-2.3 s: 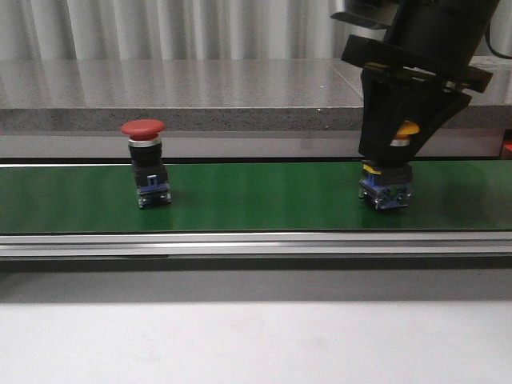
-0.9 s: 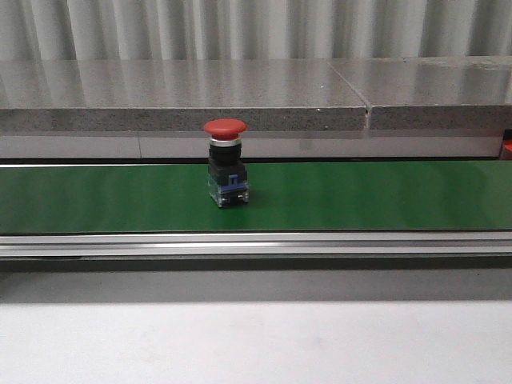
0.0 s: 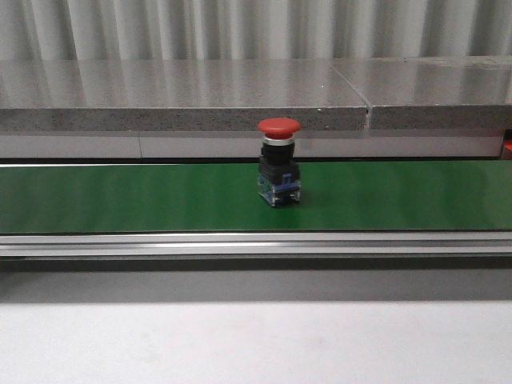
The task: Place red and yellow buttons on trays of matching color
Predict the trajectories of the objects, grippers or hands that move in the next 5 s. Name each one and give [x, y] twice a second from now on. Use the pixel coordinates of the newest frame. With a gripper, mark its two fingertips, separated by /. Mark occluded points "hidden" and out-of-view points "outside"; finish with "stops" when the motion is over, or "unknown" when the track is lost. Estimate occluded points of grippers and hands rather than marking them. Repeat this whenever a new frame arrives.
red push button: [279, 162] [309, 161] [338, 161] [368, 161] [399, 160] [428, 160] [458, 159] [478, 143] hidden hidden hidden
black robot gripper: outside outside outside outside [510, 95]/[510, 97] [470, 122]/[510, 122] [438, 153]/[471, 156] [452, 136]/[485, 142] outside outside outside

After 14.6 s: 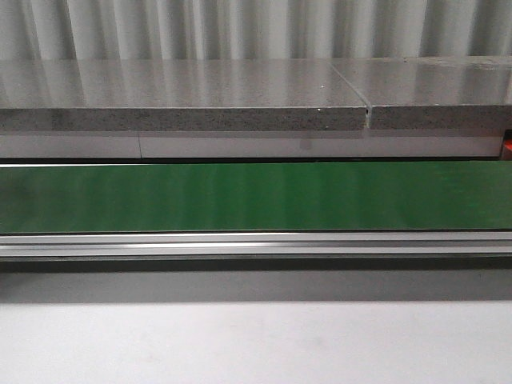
red push button: hidden hidden [0, 174] [12, 168] [37, 165] [67, 165] [94, 164] [121, 164] [150, 164] [180, 163] [212, 163]

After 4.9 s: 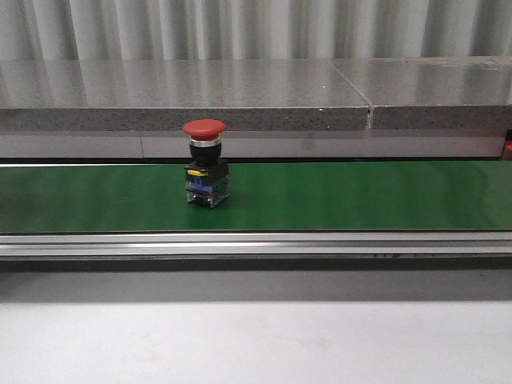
red push button: [206, 163] [234, 162] [262, 162] [289, 162] [318, 162] [349, 162] [381, 148] [413, 130] [465, 97] hidden hidden
yellow push button: hidden hidden hidden [6, 167] [27, 167] [56, 166] [85, 166] [113, 166] [141, 166] [171, 166] [201, 165]
black robot gripper: outside outside outside outside outside [402, 86]/[472, 91] [400, 103]/[456, 109] [407, 108]/[446, 113] [441, 86]/[469, 91] outside outside

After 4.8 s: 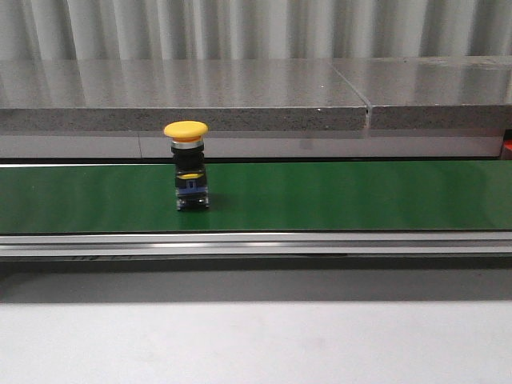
yellow push button: [189, 166] [219, 165] [248, 165] [278, 165] [306, 164] [336, 164] [367, 163] [397, 163] [422, 163] [438, 161] [502, 90]
black robot gripper: outside outside outside outside outside outside outside outside [444, 139]/[491, 137] [423, 134]/[460, 134] [486, 57]/[510, 61]

